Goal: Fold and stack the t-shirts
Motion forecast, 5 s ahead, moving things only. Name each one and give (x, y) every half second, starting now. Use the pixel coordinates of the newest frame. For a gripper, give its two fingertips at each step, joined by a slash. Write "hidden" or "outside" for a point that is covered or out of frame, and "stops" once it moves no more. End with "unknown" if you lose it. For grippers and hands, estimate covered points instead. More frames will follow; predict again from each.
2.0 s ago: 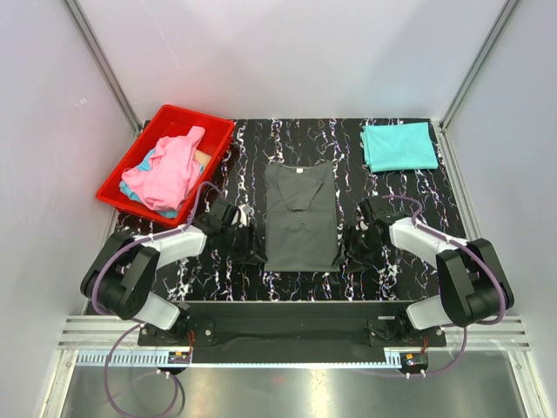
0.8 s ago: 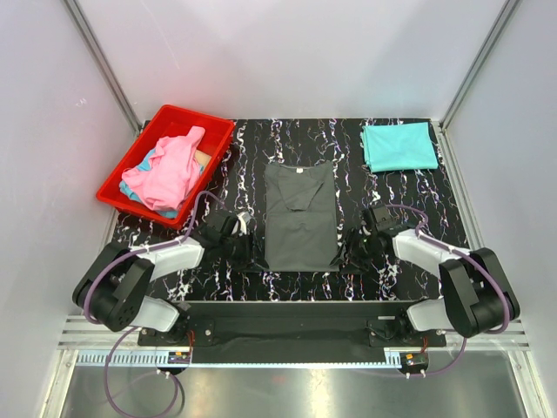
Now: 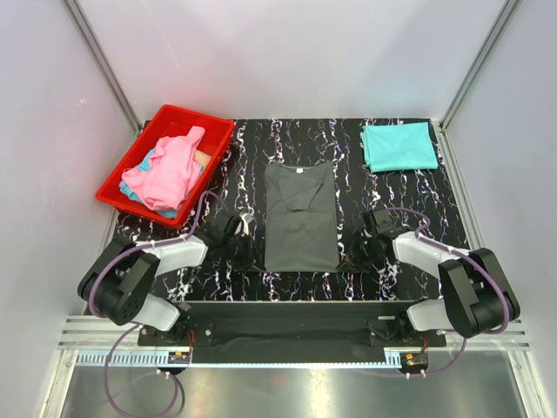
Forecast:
dark grey t-shirt: (301, 217) (301, 227) (301, 235) (301, 234) (299, 223) (299, 213) (300, 209) stops
robot's left gripper: (265, 269)/(265, 269) (261, 274)/(261, 274) (262, 287)/(262, 287) (261, 262)/(261, 262) (256, 224)/(256, 224) (267, 180)/(267, 180) (272, 172)/(272, 172) (273, 164)/(282, 162) (273, 173)/(280, 172) (282, 179)/(288, 177) (280, 165)/(289, 162)
robot's right gripper: (338, 269)/(338, 269) (345, 274)/(345, 274) (347, 285)/(347, 285) (348, 264)/(348, 264) (338, 232)/(338, 232) (337, 195)/(337, 195) (337, 188)/(337, 188) (334, 185)/(345, 190) (327, 191)/(342, 196) (337, 204)/(337, 204) (333, 194)/(348, 200)

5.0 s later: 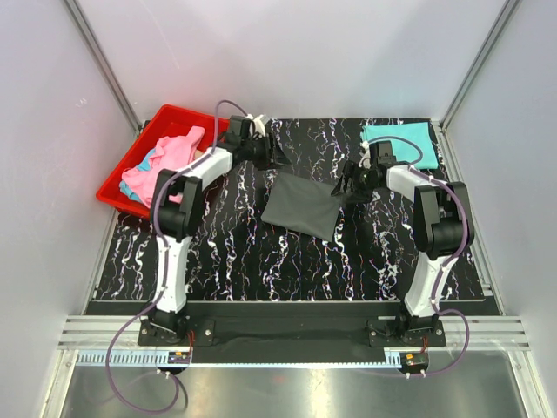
dark grey t-shirt: (302, 206) (302, 206) (304, 204) (304, 204) (304, 204) (304, 204) (304, 204) (309, 201) (320, 196) (331, 191) (356, 174)
robot's left gripper: (280, 166)/(289, 163) (275, 201)/(285, 198) (275, 215)/(286, 212) (298, 201)/(309, 199) (304, 224)/(314, 222) (289, 196)/(298, 193) (280, 212)/(290, 208) (281, 211)/(291, 207) (282, 211)/(291, 207) (283, 202)/(293, 197) (275, 197)/(286, 194)
robot's right gripper: (333, 195)/(348, 200) (337, 189)/(344, 193) (340, 191)/(343, 193) (335, 186)/(350, 193) (334, 187)/(348, 193) (333, 186)/(349, 193) (328, 184)/(344, 190) (331, 185)/(344, 190) (338, 196)/(339, 196) (355, 180)/(355, 180) (382, 147)/(382, 147)

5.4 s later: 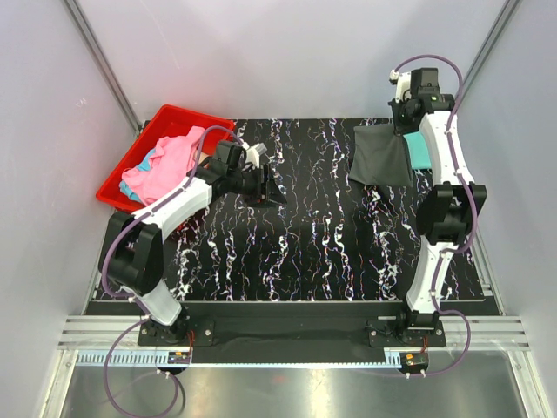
dark grey t-shirt: (380, 156) (387, 149) (388, 148) (390, 145) (393, 142) (396, 144) (396, 147) stops
robot's left gripper: (276, 205)/(287, 202) (278, 206)/(288, 203) (279, 207)/(288, 204) (279, 207)/(288, 204) (279, 207)/(288, 204) (281, 210)/(291, 207) (285, 216)/(295, 214) (280, 211)/(291, 210) (259, 175)/(271, 176) (231, 183)/(253, 188) (228, 189)/(251, 193)
robot's right gripper: (398, 133)/(398, 133) (407, 126)/(407, 126) (408, 123)/(408, 123) (406, 121)/(406, 121) (412, 116)/(412, 116) (418, 118)/(418, 118) (418, 114)/(441, 108) (412, 126)/(431, 127) (377, 161)/(403, 174) (375, 180)/(398, 194) (382, 179)/(405, 194)

